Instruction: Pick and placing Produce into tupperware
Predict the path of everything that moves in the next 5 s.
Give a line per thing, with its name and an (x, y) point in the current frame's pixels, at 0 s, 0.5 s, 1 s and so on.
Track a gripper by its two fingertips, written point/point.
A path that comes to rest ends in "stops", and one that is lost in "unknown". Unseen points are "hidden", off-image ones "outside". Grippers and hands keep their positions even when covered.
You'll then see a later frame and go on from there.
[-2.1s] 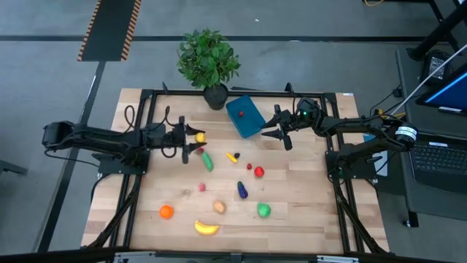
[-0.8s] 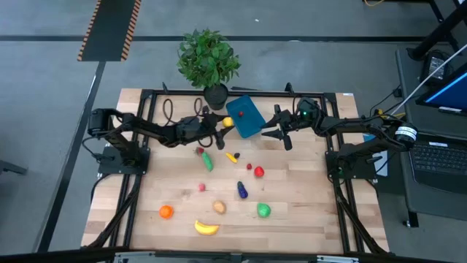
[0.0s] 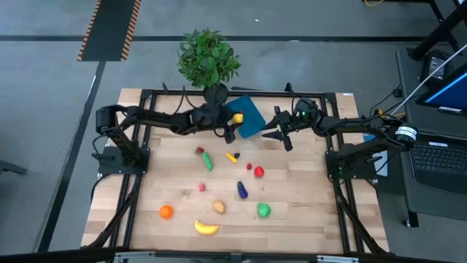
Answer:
yellow lemon: (238, 118) (239, 116) (243, 121) (245, 118) (244, 118) (245, 118) (246, 119) (247, 120) hidden hidden (247, 114)
robot's left gripper: (240, 114)/(243, 122) (241, 113)/(244, 122) (246, 118)/(248, 126) (246, 115)/(249, 123) (246, 115)/(249, 122) (249, 115)/(252, 122) (250, 116)/(252, 124) (248, 115)/(251, 125) (249, 116)/(252, 126) (252, 115)/(254, 124) (249, 125)/(250, 134)

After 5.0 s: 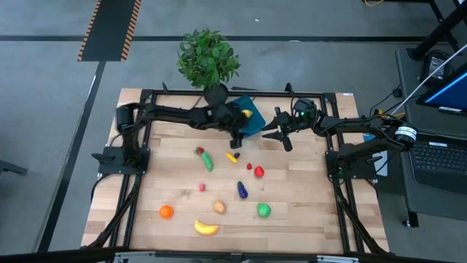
yellow lemon: (247, 114) (247, 114) (247, 114) (247, 114) (247, 115) (249, 118) (252, 123) (255, 126) (253, 124) (251, 121) (250, 118)
robot's left gripper: (248, 125)/(248, 134) (229, 123)/(230, 133) (209, 134)/(210, 143) (204, 146)/(202, 156) (204, 146)/(202, 156) (204, 146)/(202, 156) (204, 147)/(202, 157) stops
robot's right gripper: (263, 136)/(261, 130) (262, 136)/(261, 130) (262, 139)/(260, 133) (261, 141)/(260, 135) (260, 136)/(259, 128) (257, 149)/(255, 136) (261, 167)/(259, 154) (261, 172)/(261, 157) (261, 174)/(262, 161) (263, 176)/(264, 163) (261, 179)/(262, 166)

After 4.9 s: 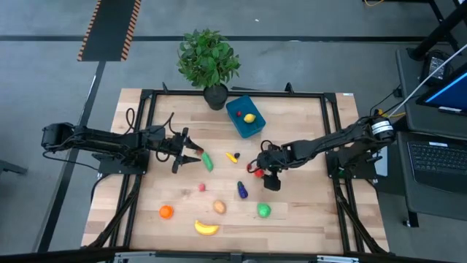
large red strawberry: (259, 172) (259, 172) (259, 172) (259, 172) (259, 172) (258, 172) (257, 168) (259, 157) (268, 142) (274, 140) (275, 143)
robot's right gripper: (262, 178)/(263, 166) (259, 181)/(260, 168) (258, 181)/(259, 169) (257, 181)/(258, 169) (257, 180)/(258, 170) (257, 179)/(258, 171) (256, 177)/(257, 168) (257, 162)/(258, 154) (267, 144)/(269, 136) (269, 147)/(270, 138) (271, 149)/(271, 140)

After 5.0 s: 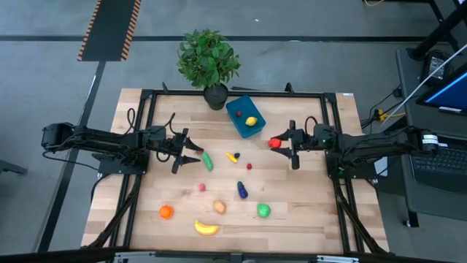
large red strawberry: (275, 143) (275, 137) (278, 125) (270, 120) (261, 108) (256, 103) (254, 106) (249, 106) (247, 105) stops
robot's right gripper: (271, 149)/(271, 140) (271, 141)/(272, 133) (272, 128)/(276, 121) (265, 123)/(268, 116) (256, 110)/(259, 102) (251, 104)/(255, 97) (252, 114)/(254, 107) (246, 112)/(248, 105) (244, 113)/(246, 106) (240, 107)/(242, 101) (242, 109)/(244, 103)

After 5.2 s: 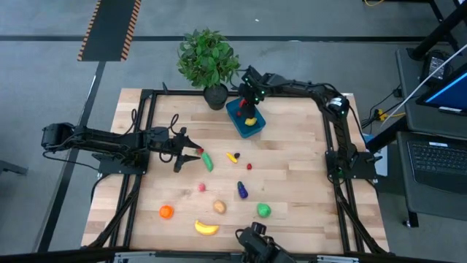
robot's left gripper: (202, 149)/(201, 158) (202, 149)/(201, 158) (202, 149)/(201, 158) (202, 149)/(201, 158) (202, 149)/(200, 158) (202, 149)/(201, 158) (203, 147)/(202, 156) (203, 147)/(202, 156) (204, 149)/(202, 159) (203, 158)/(200, 167) (203, 157)/(200, 167)
robot's right gripper: (242, 110)/(244, 103) (242, 111)/(244, 104) (242, 111)/(244, 104) (241, 114)/(244, 106) (240, 111)/(243, 103) (242, 113)/(245, 105) (241, 115)/(244, 107) (242, 120)/(246, 112) (249, 131)/(251, 121) (256, 144)/(254, 132) (259, 156)/(255, 145)

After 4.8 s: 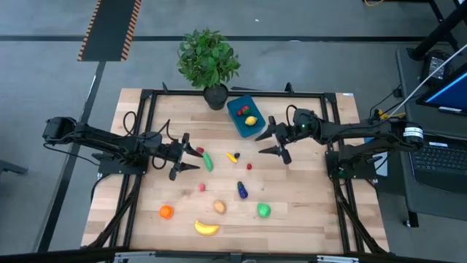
green cucumber: (207, 161) (207, 161) (207, 161) (207, 161) hidden hidden (207, 161) (209, 162) (212, 161) (222, 156) (218, 150)
robot's left gripper: (203, 157)/(200, 167) (204, 155)/(201, 165) (204, 148)/(204, 158) (208, 154)/(204, 163) (209, 157)/(204, 164) (208, 156)/(202, 163) (207, 157)/(204, 164) (207, 159)/(205, 163) (209, 158)/(208, 162) (220, 153)/(219, 158) (220, 147)/(220, 153)

